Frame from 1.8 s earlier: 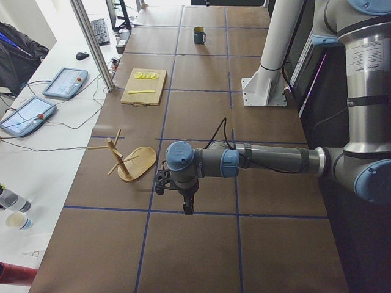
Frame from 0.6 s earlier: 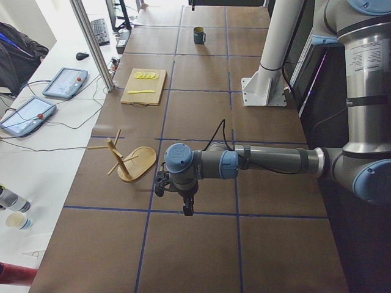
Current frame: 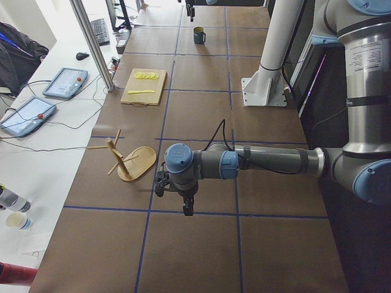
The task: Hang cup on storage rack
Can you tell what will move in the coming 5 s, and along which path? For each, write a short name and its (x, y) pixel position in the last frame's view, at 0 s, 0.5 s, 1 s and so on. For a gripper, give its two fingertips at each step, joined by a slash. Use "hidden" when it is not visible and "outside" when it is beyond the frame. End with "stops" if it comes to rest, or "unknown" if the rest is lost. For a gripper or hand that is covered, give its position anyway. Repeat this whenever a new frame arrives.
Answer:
dark teal cup with yellow inside: (199, 35) (199, 35) (199, 35) (199, 35) (198, 35) (193, 39) (193, 51) (194, 67) (195, 83) stops
robot's right gripper: (193, 23)/(190, 18) (198, 29)/(194, 24) (200, 34)/(196, 29) (198, 34)/(197, 32) (197, 33)/(197, 33) (192, 36)/(192, 36) (194, 50)/(194, 50) (195, 69)/(195, 69) (197, 79)/(197, 79) stops

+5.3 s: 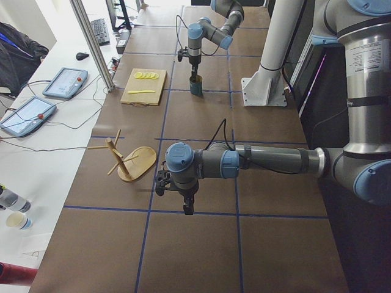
robot's left gripper: (191, 211)/(192, 189) (191, 210)/(192, 189) (190, 208)/(192, 186) (182, 198)/(186, 177) (172, 187)/(178, 167) (168, 171)/(177, 152) (173, 138)/(186, 125) (181, 110)/(194, 101) (194, 95)/(206, 88) stops
robot's right gripper: (196, 81)/(197, 75) (189, 69)/(191, 61) (179, 47)/(179, 41) (179, 26)/(176, 20) (190, 11)/(187, 6) (198, 3)/outside stops

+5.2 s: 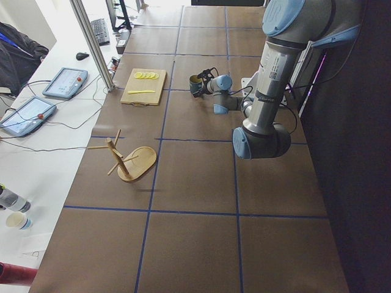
dark teal cup with yellow inside: (195, 85) (195, 84) (195, 79) (191, 76) (182, 76) (169, 78) (155, 80) (141, 83) (130, 88) (129, 102) (127, 113)
robot's left gripper: (194, 94)/(205, 88) (196, 93)/(202, 90) (198, 90)/(200, 89) (198, 83)/(200, 81) (189, 83)/(191, 81) (178, 82)/(178, 79) (162, 76)/(161, 73) (147, 73)/(145, 70) (138, 84)/(135, 82) (135, 100)/(131, 98) (139, 112)/(135, 110)

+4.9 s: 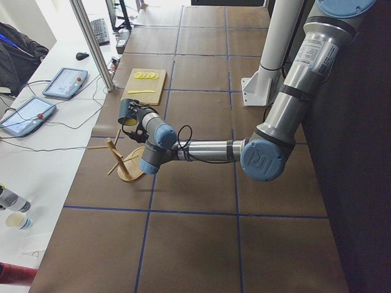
dark teal cup with yellow inside: (128, 112) (126, 116) (125, 120) (124, 126) (121, 130) (118, 133) (117, 136) stops
robot's left gripper: (139, 110)/(135, 109) (136, 114)/(132, 112) (133, 112)/(129, 110) (132, 118)/(128, 117) (132, 126)/(128, 125) (135, 132)/(128, 130) (141, 134)/(123, 129) (146, 135)/(130, 126) (151, 146)/(142, 129) (153, 162)/(152, 143) (150, 177)/(154, 158)

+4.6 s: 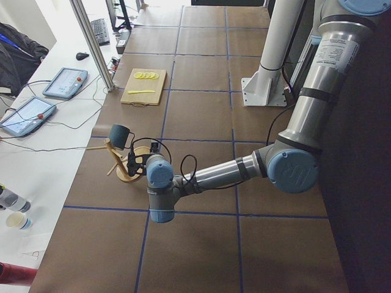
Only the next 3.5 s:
robot's left gripper: (153, 167)/(153, 147) (150, 179)/(154, 159) (138, 191)/(147, 172) (128, 209)/(140, 191) (123, 210)/(137, 191) (159, 214)/(163, 192) (176, 217)/(179, 194) (178, 218)/(181, 195)

